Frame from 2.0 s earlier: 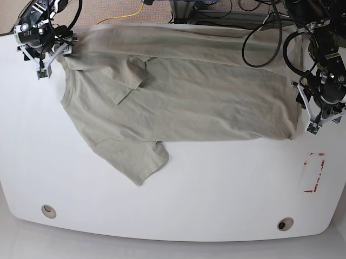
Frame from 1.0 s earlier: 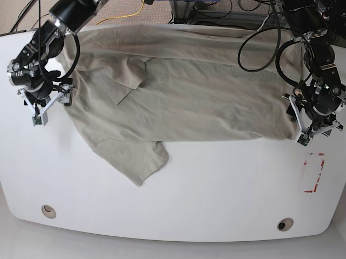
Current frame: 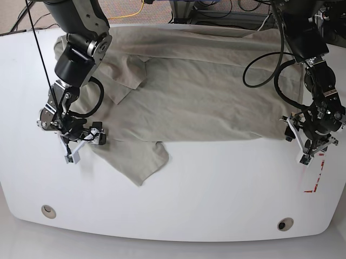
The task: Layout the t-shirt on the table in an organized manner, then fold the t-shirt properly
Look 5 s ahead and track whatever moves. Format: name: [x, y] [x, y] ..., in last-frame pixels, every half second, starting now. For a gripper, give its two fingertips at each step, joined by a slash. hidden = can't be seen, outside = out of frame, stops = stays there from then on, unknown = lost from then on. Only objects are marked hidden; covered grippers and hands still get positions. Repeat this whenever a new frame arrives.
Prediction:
beige t-shirt: [176, 91] [176, 91] [176, 91] [176, 91] [176, 92] [174, 93] [171, 94] [172, 88] [175, 79] [176, 74] [176, 71]
robot's left gripper: [303, 148]/[288, 142] [303, 147]/[287, 141] [304, 144]/[290, 142] [298, 141]/[285, 142] [286, 142]/[285, 142] [287, 145]/[286, 145] [291, 147]/[290, 147] [293, 136]/[292, 135] [294, 123]/[294, 122] [293, 109]/[292, 109] [296, 109]/[295, 109]
robot's right gripper: [101, 145]/[84, 144] [99, 144]/[94, 143] [98, 143]/[96, 143] [98, 143]/[96, 143] [97, 143]/[97, 143] [89, 146]/[88, 146] [73, 142]/[72, 142] [69, 121]/[69, 122] [75, 100]/[74, 100] [76, 92]/[75, 92] [71, 92]/[71, 92]

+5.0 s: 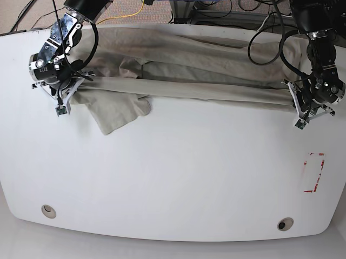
beige t-shirt: [176, 71] [176, 68] [176, 64] [176, 64] [176, 64] [177, 64] [179, 63] [179, 62] stops
robot's left gripper: [296, 109]/[295, 109] [300, 107]/[299, 106] [301, 94]/[297, 91] [307, 96]/[294, 87] [310, 103]/[297, 94] [314, 104]/[301, 96] [314, 104]/[301, 96] [314, 109]/[301, 100] [315, 112]/[301, 104] [314, 112]/[301, 104] [310, 112]/[296, 103]
robot's right gripper: [71, 92]/[71, 92] [72, 85]/[71, 85] [73, 77]/[72, 78] [81, 79]/[55, 83] [100, 111]/[75, 113] [111, 114]/[89, 114] [127, 114]/[112, 116] [121, 110]/[119, 111] [131, 104]/[130, 104] [151, 77]/[150, 78] [158, 57]/[157, 58]

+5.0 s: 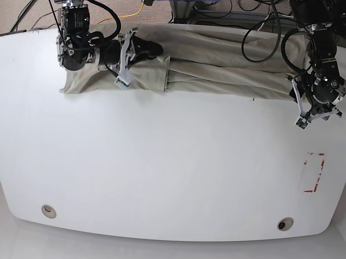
beige t-shirt: [180, 60] [181, 60] [181, 60] [181, 60] [181, 60] [181, 60] [182, 70] [176, 99] stops
robot's left gripper: [310, 112]/[296, 103] [309, 113]/[296, 104] [308, 113]/[294, 105] [286, 109]/[273, 100] [277, 91]/[264, 81] [284, 78]/[281, 76] [273, 79]/[271, 77] [261, 105]/[258, 103] [266, 113]/[260, 108] [295, 136]/[284, 130] [284, 135]/[274, 131]
robot's right gripper: [158, 57]/[157, 58] [163, 43]/[162, 44] [162, 28]/[149, 47] [139, 59]/[124, 74] [114, 63]/[108, 67] [104, 55]/[100, 57] [103, 71]/[100, 72] [93, 96]/[90, 97] [93, 97]/[89, 98] [94, 97]/[91, 98] [97, 98]/[93, 99]

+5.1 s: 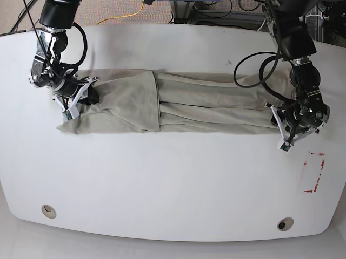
beige t-shirt: [177, 101] [180, 100] [180, 100] [181, 100] [182, 100] [183, 100] [184, 101] [185, 101] stops
robot's left gripper: [284, 131]/[274, 127] [311, 116]/[301, 112] [312, 121]/[301, 117] [334, 117]/[324, 115] [318, 127]/[307, 126] [313, 106]/[299, 106] [303, 105]/[291, 107] [297, 108]/[286, 110] [289, 114]/[278, 116] [281, 114]/[280, 114] [279, 121]/[277, 121]
robot's right gripper: [97, 98]/[94, 99] [99, 98]/[95, 99] [99, 98]/[96, 99] [99, 98]/[96, 99] [102, 98]/[98, 99] [102, 99]/[98, 100] [102, 99]/[99, 100] [104, 99]/[101, 100] stops

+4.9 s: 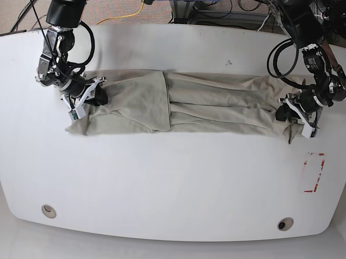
beige t-shirt: [188, 103] [174, 104] [163, 105] [160, 104] [158, 105] [156, 106] [156, 106] [156, 106] [158, 105] stops
robot's left gripper: [283, 120]/[281, 119] [250, 125]/[247, 124] [217, 128]/[214, 128] [211, 131]/[206, 130] [182, 120]/[177, 117] [185, 132]/[175, 126] [185, 129]/[175, 122] [189, 127]/[179, 120] [251, 149]/[238, 144] [260, 151]/[248, 146] [262, 141]/[250, 136]
robot's right gripper: [105, 98]/[102, 99] [105, 99]/[102, 99] [105, 99]/[102, 99] [108, 99]/[104, 100] [108, 100]/[104, 101] [109, 101]/[105, 101] [109, 101]/[105, 101] [109, 101]/[106, 101] [109, 101]/[106, 102] [114, 98]/[109, 99] [128, 114]/[104, 125]

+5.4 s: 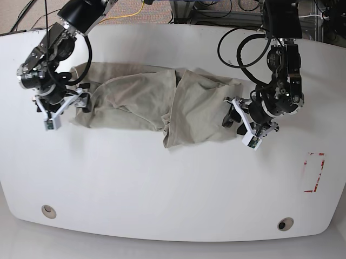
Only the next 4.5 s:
beige t-shirt: [159, 103] [160, 103] [162, 103] [164, 104] [164, 104] [159, 103] [151, 101] [145, 99] stops
robot's left gripper: [241, 135]/[229, 129] [235, 126]/[223, 121] [242, 125]/[230, 121] [242, 125]/[231, 121] [242, 125]/[231, 121] [229, 123]/[218, 118] [202, 120]/[191, 114] [180, 114]/[169, 108] stops
robot's right gripper: [93, 114]/[68, 117] [72, 107]/[55, 101] [76, 107]/[65, 99] [99, 111]/[88, 104] [107, 103]/[99, 101] [101, 107]/[99, 108] [127, 111]/[125, 112] [149, 112]/[147, 114] [163, 106]/[144, 118] [164, 104]/[140, 119]

